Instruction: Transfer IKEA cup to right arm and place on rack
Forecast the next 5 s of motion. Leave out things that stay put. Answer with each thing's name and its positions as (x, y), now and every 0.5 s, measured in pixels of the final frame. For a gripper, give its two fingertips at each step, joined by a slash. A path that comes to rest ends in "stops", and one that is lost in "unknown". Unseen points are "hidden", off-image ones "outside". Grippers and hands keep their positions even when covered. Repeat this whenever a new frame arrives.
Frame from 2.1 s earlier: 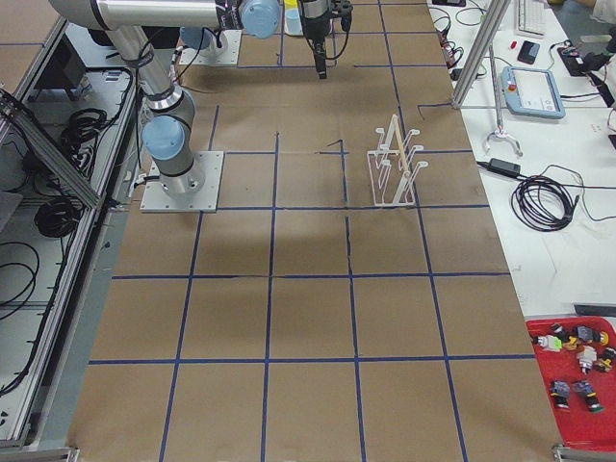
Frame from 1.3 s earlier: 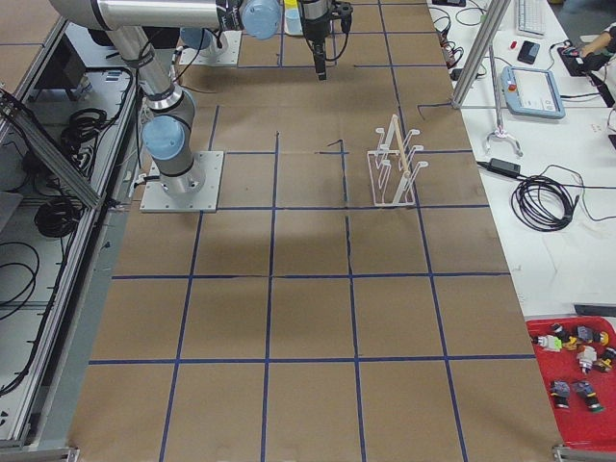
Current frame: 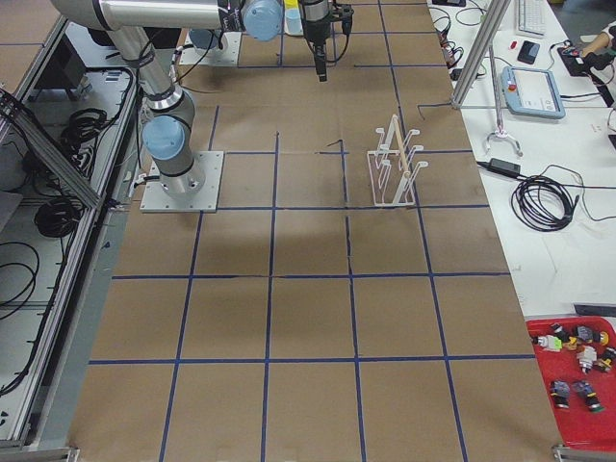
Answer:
robot's left gripper: outside outside outside/(334, 5) (331, 11)/(332, 22) (326, 15)/(327, 25) (326, 15)/(327, 23) (328, 19)/(328, 20) (335, 5)/(335, 5) outside outside outside
robot's right gripper: (323, 61)/(324, 81) (323, 61)/(323, 81) (323, 61)/(323, 81) (323, 61)/(323, 81) (323, 61)/(323, 82) (323, 61)/(323, 82) (323, 61)/(323, 82) (326, 58)/(323, 79) (343, 46)/(332, 72) (343, 40)/(329, 66) (341, 38)/(327, 62)

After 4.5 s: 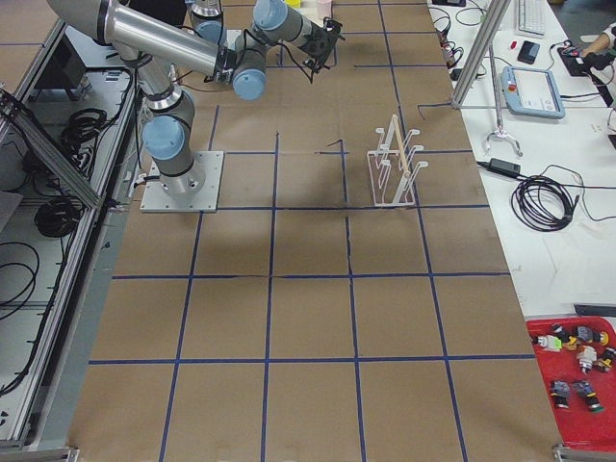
white cup: hidden hidden hidden (382, 6) (372, 16) (364, 24) (364, 25) stops
robot's left gripper: outside outside outside (377, 2)/(376, 2) (361, 18)/(360, 18) (356, 24)/(355, 24) stops
robot's right gripper: (343, 40)/(329, 66) (341, 38)/(327, 62) (347, 47)/(332, 70) (354, 53)/(338, 75) (362, 47)/(346, 68) (365, 40)/(350, 61) (364, 33)/(348, 53) (368, 27)/(351, 48) (373, 22)/(357, 42) stops

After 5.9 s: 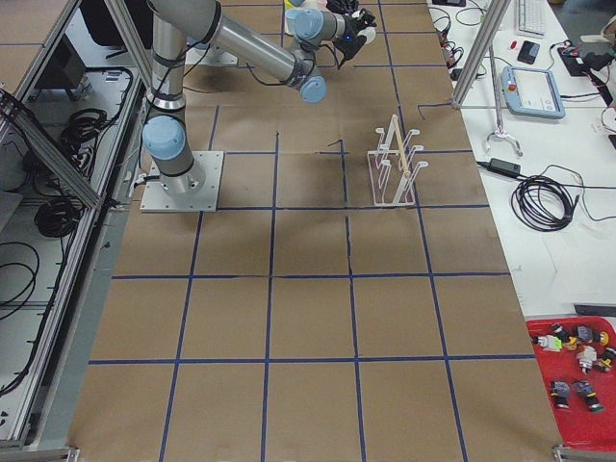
white cup: (365, 30) (375, 36) (385, 42) (396, 48) (406, 68) (416, 89) (422, 108) (424, 120) (420, 127) (413, 140) (413, 141)
robot's left gripper: (357, 25)/(356, 25) (362, 22)/(352, 22) (368, 10)/(350, 11) (374, 1)/(358, 2) outside outside outside outside outside outside outside/(298, 3)
robot's right gripper: (375, 26)/(363, 41) (375, 26)/(364, 40) (380, 26)/(369, 41) (403, 39)/(396, 59) (413, 54)/(415, 74) (422, 83)/(430, 98) (428, 107)/(438, 120) (426, 112)/(435, 125) (425, 111)/(435, 127) (424, 108)/(437, 126) (424, 93)/(434, 114)

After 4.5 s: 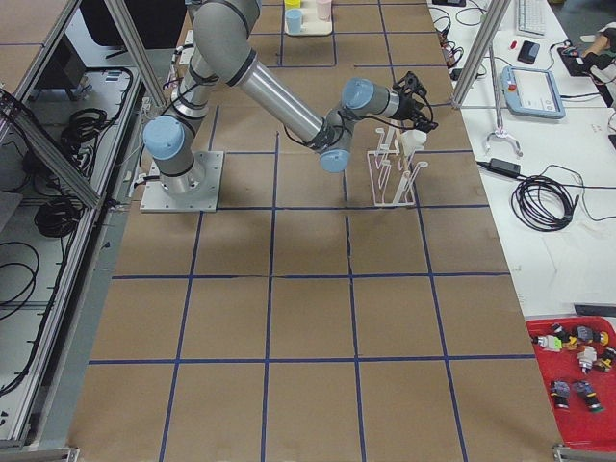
light blue cup: (294, 21) (294, 21) (294, 21) (294, 21) hidden hidden hidden hidden hidden hidden (389, 0)
robot's left gripper: outside outside/(298, 3) (298, 10)/(298, 21) (296, 16)/(296, 26) (295, 21)/(295, 25) (299, 16)/(299, 16) outside outside outside outside outside
robot's right gripper: (424, 108)/(437, 126) (424, 93)/(434, 114) (419, 64)/(422, 91) (410, 51)/(404, 81) (397, 36)/(385, 62) (389, 34)/(375, 57) stops

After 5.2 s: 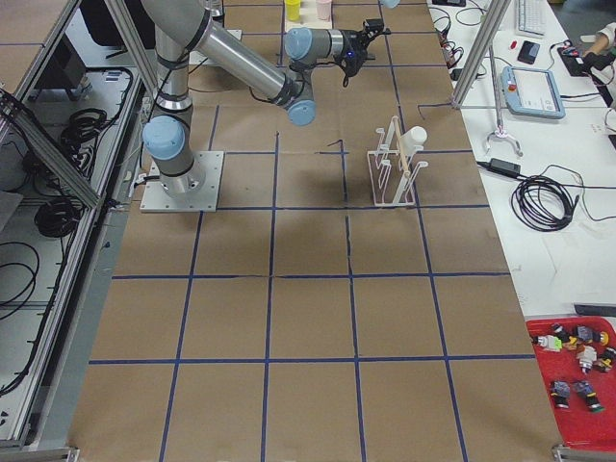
light blue cup: (389, 0) (381, 6) (373, 12) (370, 17) (370, 18) stops
robot's left gripper: outside (371, 8)/(370, 8) (363, 17)/(362, 17) stops
robot's right gripper: (390, 34)/(376, 56) (390, 35)/(376, 57) (390, 37)/(375, 59) (382, 34)/(368, 56) (379, 25)/(366, 47) (378, 19)/(365, 41) (380, 15)/(367, 37) (382, 13)/(369, 36) (382, 12)/(370, 34) stops

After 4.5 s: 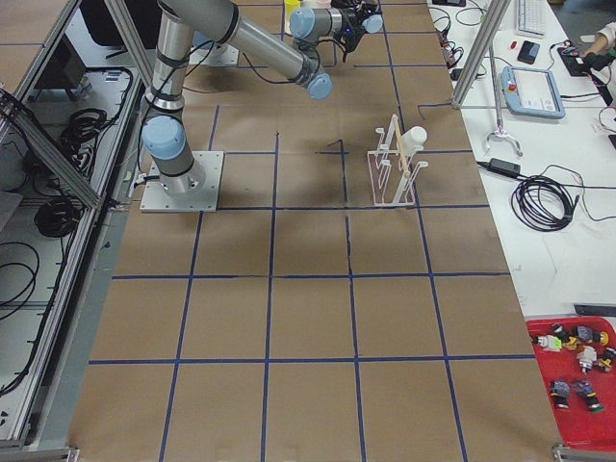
light blue cup: (372, 22) (372, 22) (372, 22) (372, 23) (376, 28) (386, 37) (395, 50) (402, 68) (412, 90) (423, 115) (433, 139)
robot's left gripper: (361, 19)/(360, 19) (363, 18)/(360, 19) (370, 14)/(354, 17) (374, 0)/(355, 5) outside outside outside outside outside outside outside
robot's right gripper: (381, 14)/(372, 30) (381, 13)/(372, 29) (381, 13)/(372, 29) (381, 13)/(372, 29) (387, 19)/(378, 35) (397, 27)/(389, 45) (400, 37)/(399, 59) (404, 56)/(408, 76) (416, 90)/(422, 107) (434, 114)/(442, 130) (443, 134)/(452, 150)

